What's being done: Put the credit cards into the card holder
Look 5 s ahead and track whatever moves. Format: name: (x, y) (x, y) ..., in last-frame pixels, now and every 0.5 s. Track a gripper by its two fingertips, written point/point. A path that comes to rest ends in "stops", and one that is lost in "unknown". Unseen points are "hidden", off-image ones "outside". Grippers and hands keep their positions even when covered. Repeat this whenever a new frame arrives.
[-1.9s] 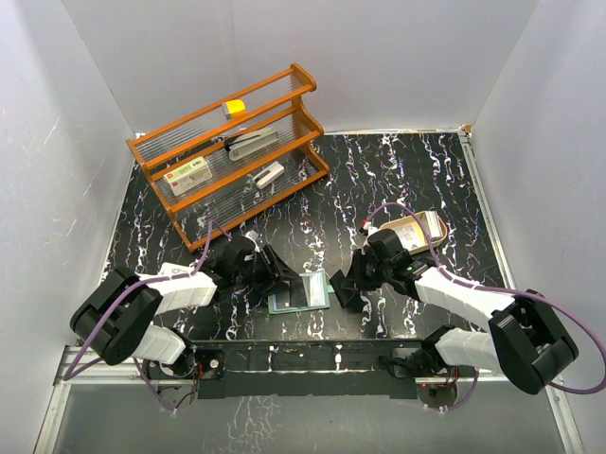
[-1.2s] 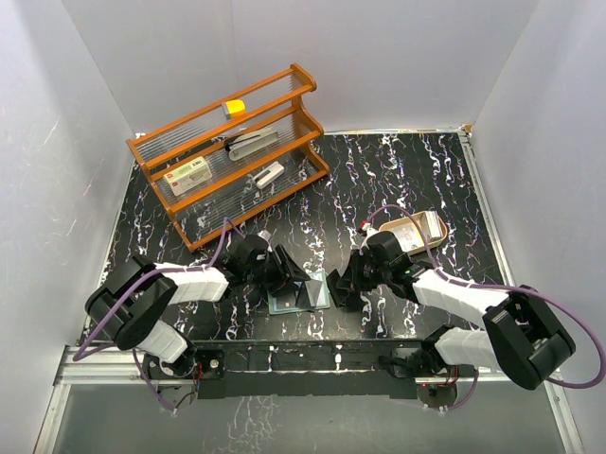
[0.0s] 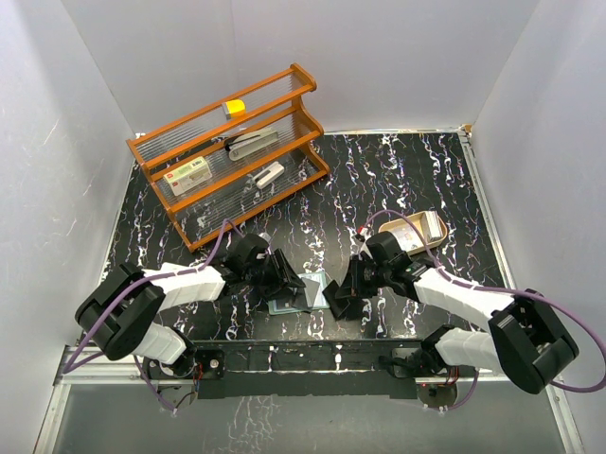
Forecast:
dark grey credit card: (302, 296) (302, 296) (302, 296) (300, 295) (298, 294) (295, 293) (294, 290) (294, 289) stops
robot's left gripper: (293, 293)/(304, 285) (295, 293)/(302, 288) (297, 294)/(298, 294) (294, 293)/(294, 292) (292, 291)/(292, 291) (286, 291)/(287, 290) (285, 288)/(286, 288) (286, 288)/(286, 287) (287, 288)/(288, 287) (291, 287)/(292, 286) (284, 285)/(294, 277)

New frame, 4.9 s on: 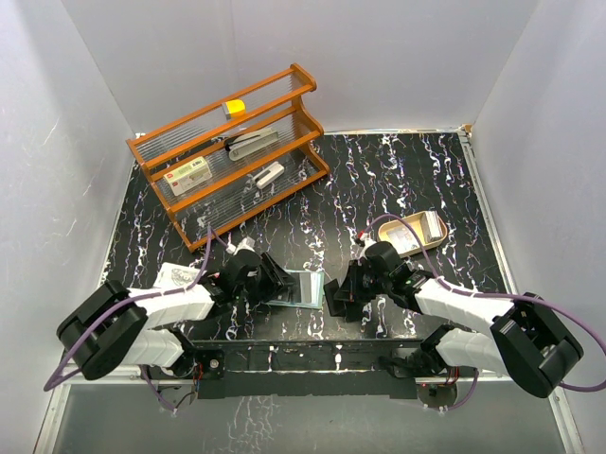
black credit card: (334, 297) (334, 298) (333, 298) (332, 295) (326, 286) (320, 276) (311, 283) (309, 290) (308, 292) (307, 293) (313, 291)
robot's left gripper: (287, 287)/(295, 280) (285, 285)/(296, 277) (294, 282)/(303, 276) (296, 283)/(305, 277) (280, 279)/(292, 270) (270, 281)/(283, 270) (272, 283)/(285, 271) (271, 284)/(285, 272) (273, 283)/(286, 271) (280, 278)/(291, 265) (287, 278)/(297, 265)
robot's right gripper: (335, 297)/(337, 297) (335, 297)/(337, 297) (335, 297)/(337, 297) (334, 294)/(336, 293) (337, 283)/(339, 283) (321, 275)/(322, 275) (311, 283)/(313, 283) (310, 289)/(311, 289) (309, 290)/(310, 291) (307, 293)/(308, 293) (306, 296)/(307, 296)

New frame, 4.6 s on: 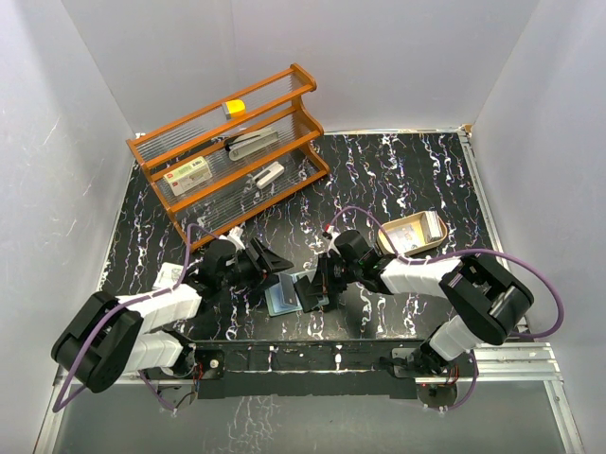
mint green card holder: (296, 292) (300, 291) (304, 289) (306, 288) stops
black credit card: (307, 293) (316, 290) (325, 286) (331, 280) (331, 273) (317, 284) (311, 288) (310, 286) (309, 285) (312, 279) (312, 279)
robot's left gripper: (281, 277)/(291, 264) (289, 280)/(299, 267) (295, 281)/(305, 268) (298, 276)/(308, 264) (308, 278)/(319, 266) (291, 272)/(299, 264) (282, 293)/(283, 292) (282, 292)/(283, 292) (278, 288)/(279, 288) (277, 287)/(278, 286) (277, 283)/(278, 282)
robot's right gripper: (307, 293)/(308, 293) (306, 297)/(307, 297) (319, 294)/(321, 293) (332, 283)/(334, 283) (332, 271)/(333, 271) (319, 284)/(320, 284) (314, 293)/(315, 292) (316, 286)/(317, 286) (311, 285)/(312, 285) (313, 278)/(314, 278) (313, 279)/(315, 279)

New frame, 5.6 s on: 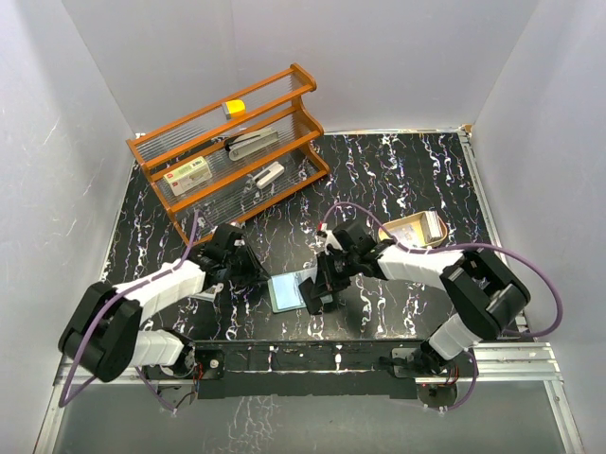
mint green card holder: (300, 289) (300, 290) (300, 290) (300, 290) (300, 290) (301, 290) (302, 290) (308, 289) (320, 288) stops
black credit card: (311, 296) (303, 281) (306, 285) (305, 285) (303, 285) (302, 286) (301, 287) (307, 287) (319, 286) (324, 286) (324, 286)
robot's left gripper: (266, 278)/(269, 276) (268, 284)/(268, 284) (268, 290)/(269, 290) (268, 290)/(269, 289) (269, 290)/(269, 289) (270, 290)/(270, 289) (270, 290)/(271, 290) (270, 290)/(271, 290) (270, 290)/(271, 290) (271, 290)/(271, 290) (278, 293)/(280, 291)
robot's right gripper: (312, 295)/(313, 295) (304, 281)/(305, 281) (307, 286)/(308, 286) (306, 285)/(307, 285) (305, 286)/(306, 286) (303, 287)/(304, 287) (303, 288)/(305, 288) (302, 288)/(305, 289) (312, 285)/(323, 286) (321, 282)/(335, 282) (322, 281)/(335, 281)

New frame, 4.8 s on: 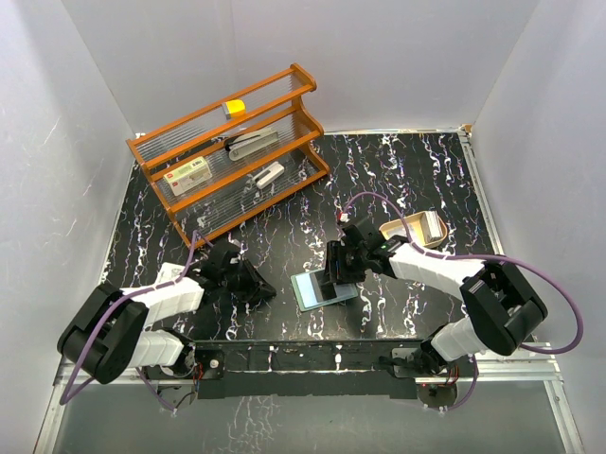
mint green card holder: (324, 288) (324, 288) (318, 289) (312, 291) stops
black credit card: (325, 286) (323, 286) (310, 288) (297, 291) stops
robot's left gripper: (273, 291)/(275, 290) (285, 293)/(287, 291) (286, 292)/(288, 290) (276, 286)/(280, 284) (264, 283)/(287, 270) (257, 276)/(284, 268) (252, 281)/(279, 275) stops
robot's right gripper: (323, 281)/(337, 282) (316, 281)/(330, 281) (301, 293)/(313, 291) (291, 283)/(302, 282) (317, 257)/(333, 255) (381, 219)/(399, 217) (411, 216)/(429, 213) (418, 225)/(434, 221) (425, 225)/(438, 221) stops

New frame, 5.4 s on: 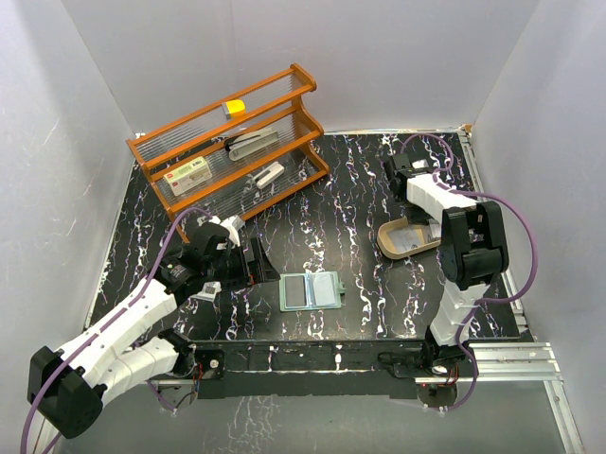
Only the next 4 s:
white credit card: (430, 229) (430, 229) (430, 229) (429, 229) (427, 228) (375, 223) (330, 233) (315, 246) (312, 248)
robot's left gripper: (252, 283)/(279, 276) (252, 283)/(279, 276) (252, 283)/(279, 276) (252, 285)/(279, 277) (253, 288)/(279, 279) (262, 283)/(281, 274) (282, 261)/(291, 252) (299, 245)/(302, 238) (302, 242)/(302, 239)
robot's right gripper: (430, 223)/(442, 220) (433, 223)/(440, 221) (434, 222)/(438, 221) (431, 220)/(433, 219) (425, 219)/(427, 219) (378, 210)/(380, 210) (332, 233)/(333, 233) (324, 240)/(325, 240) (321, 242)/(321, 243)

